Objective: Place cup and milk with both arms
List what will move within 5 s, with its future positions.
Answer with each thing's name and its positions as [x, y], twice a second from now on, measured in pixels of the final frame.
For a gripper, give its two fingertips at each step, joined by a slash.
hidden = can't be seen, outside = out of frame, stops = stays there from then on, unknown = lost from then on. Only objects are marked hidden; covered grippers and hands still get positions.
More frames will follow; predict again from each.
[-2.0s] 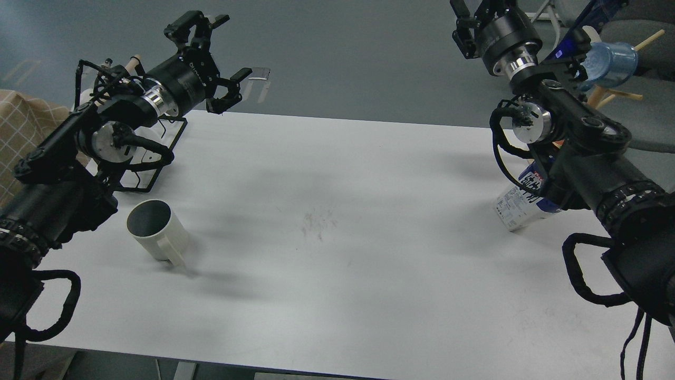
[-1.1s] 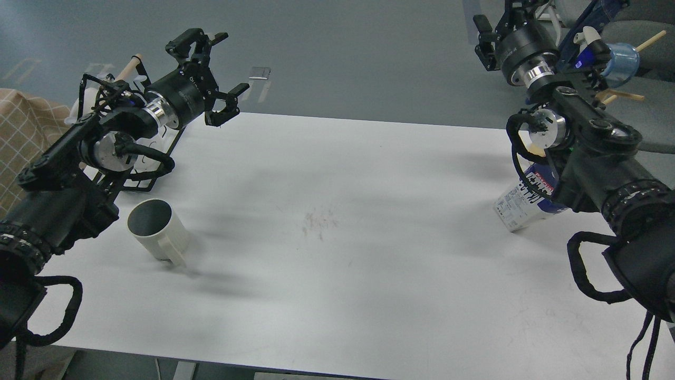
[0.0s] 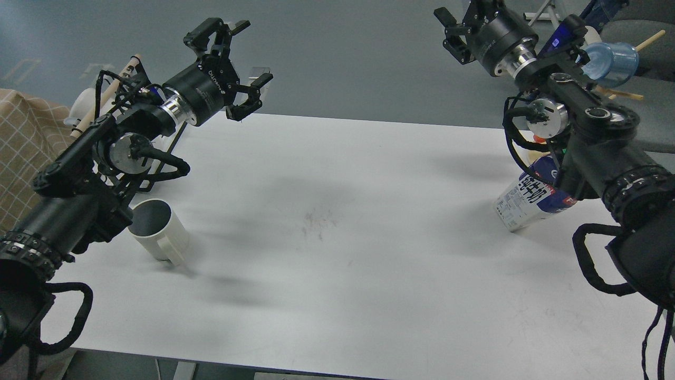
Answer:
robot's left gripper: [244, 25]/[265, 73] [227, 8]/[252, 55] [243, 20]/[265, 67] [244, 62]/[232, 95] [162, 123]/[130, 131] [123, 192]/[83, 187] [135, 206]/[96, 200] [149, 211]/[112, 206] [153, 219]/[117, 215] [136, 224]/[136, 224] [132, 222]/[132, 222]
robot's right gripper: outside/[439, 3] outside outside outside/[434, 14] [422, 17]/[417, 61] stops

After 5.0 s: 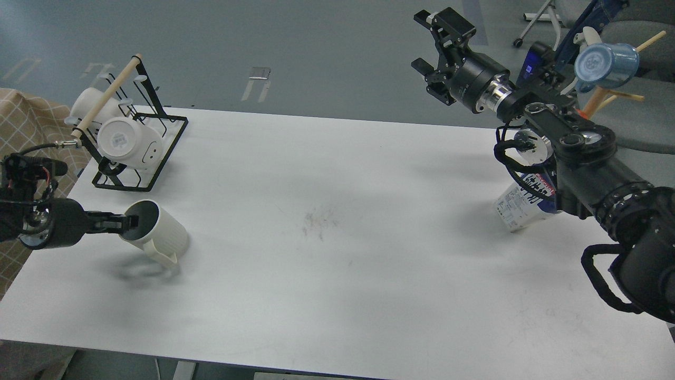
white mug with dark interior: [156, 232] [226, 198] [296, 164] [330, 191] [330, 202] [331, 206] [339, 215] stops
robot's left gripper: [132, 222]/[132, 222] [178, 194]/[178, 194] [277, 146]/[277, 146] [312, 173]/[312, 173] [315, 187]/[315, 187] [324, 185]/[324, 185] [326, 195]/[326, 195] [334, 205]/[314, 184] [339, 165]/[310, 141] outside/[272, 6] outside/[251, 31]
robot's right gripper: [418, 18]/[414, 62] outside/[419, 4] outside outside outside outside outside outside outside outside outside

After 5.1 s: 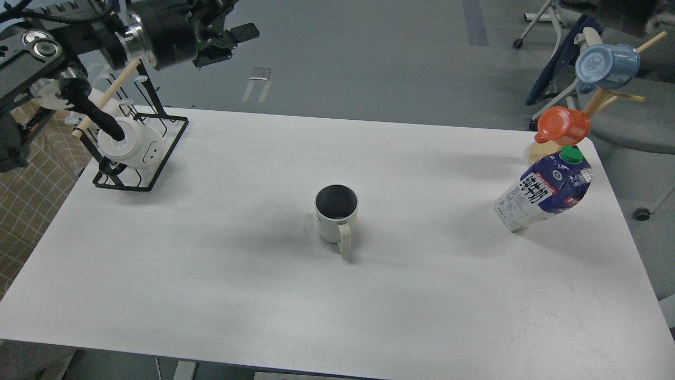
blue and white milk carton: [542, 191] [542, 191] [541, 190] [539, 189] [532, 186] [527, 185] [521, 184] [502, 181] [458, 174] [411, 177] [386, 178]
robot's left gripper: outside/[253, 27] outside/[267, 33] outside/[265, 35] outside/[267, 36] outside/[264, 43] outside/[265, 44] outside/[265, 44] outside/[266, 45] outside/[263, 46] [262, 0]/[262, 51] [258, 0]/[258, 50]
robot's right gripper: outside [619, 87]/[660, 74] [592, 201]/[630, 188] [544, 206]/[578, 193] [528, 200]/[556, 190] [531, 193]/[560, 183] [529, 185]/[533, 184] [527, 174]/[527, 174] [481, 172]/[482, 172] [423, 173]/[424, 172] [395, 177]/[397, 175]

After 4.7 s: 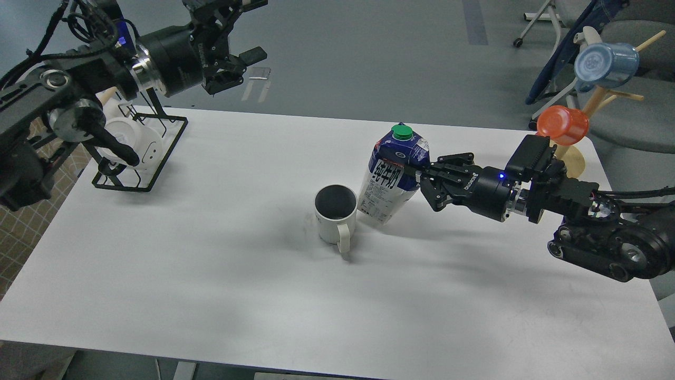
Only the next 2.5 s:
robot's left gripper: [260, 0]/[260, 51] outside/[257, 50] outside/[256, 50] outside/[256, 50] outside/[255, 49] outside/[251, 43]
robot's right gripper: [408, 172]/[409, 171] [392, 180]/[398, 174] [393, 188]/[406, 173] [402, 191]/[418, 173] [430, 211]/[446, 193] [531, 11]/[554, 6]

